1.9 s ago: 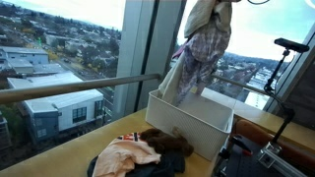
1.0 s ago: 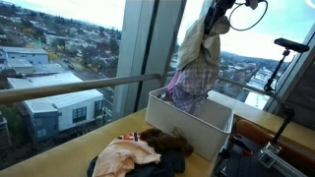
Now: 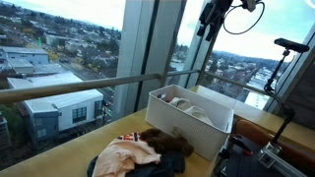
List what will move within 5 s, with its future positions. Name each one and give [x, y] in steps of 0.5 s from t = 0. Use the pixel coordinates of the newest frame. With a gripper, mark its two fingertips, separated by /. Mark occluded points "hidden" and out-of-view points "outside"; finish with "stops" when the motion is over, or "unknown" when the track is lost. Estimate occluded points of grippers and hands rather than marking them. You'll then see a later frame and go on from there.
brown plush toy: [167, 142] [167, 142] [167, 142] [167, 142] [167, 142] [168, 143] [167, 141] [164, 133] [170, 84] hidden hidden
dark blue garment: [143, 165] [143, 165] [143, 165] [143, 165] [143, 165] [143, 164] [144, 164] [144, 161] [154, 141] [171, 110] [190, 77]
peach printed shirt: [124, 155] [124, 155] [124, 155] [124, 155] [124, 155] [124, 155] [124, 154] [120, 155] [126, 146] [133, 142] [141, 140]
gripper: [207, 41]/[199, 37] [189, 61]/[180, 60] [174, 100]/[166, 112] [174, 128]/[169, 146] [174, 130]/[170, 148] [171, 135]/[167, 152] [171, 144]/[169, 151] [167, 138]/[167, 141] [172, 91]/[171, 92] [191, 37]/[190, 38] outside

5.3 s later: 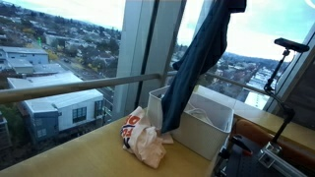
brown plush toy: hidden hidden hidden hidden [231, 3] [220, 15] [211, 59] [204, 96] [205, 100] [205, 103] [205, 104]
dark blue garment: [199, 59] [203, 57] [205, 55] [202, 57] [199, 61] [197, 70] [191, 92] [186, 107] stops
gripper: outside outside outside [217, 2]/[216, 2] [223, 2]/[221, 2] [220, 19]/[219, 19] [219, 42]/[216, 44] [223, 42]/[216, 45] [204, 48]/[198, 53] [173, 84]/[166, 96] [158, 127]/[151, 145]

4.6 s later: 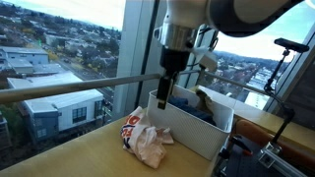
peach printed shirt: [145, 138] [145, 138] [144, 141] [138, 152] [145, 115] [152, 78] [168, 45] [185, 40] [189, 65] [192, 87] [191, 98]
gripper: [168, 94]/[162, 108] [157, 133]/[151, 152] [153, 146]/[148, 164] [149, 165]/[147, 173] [147, 120]/[146, 123] [165, 46]/[164, 47] outside outside [208, 34]/[207, 35] [209, 69]/[207, 70] [215, 66]/[210, 70]

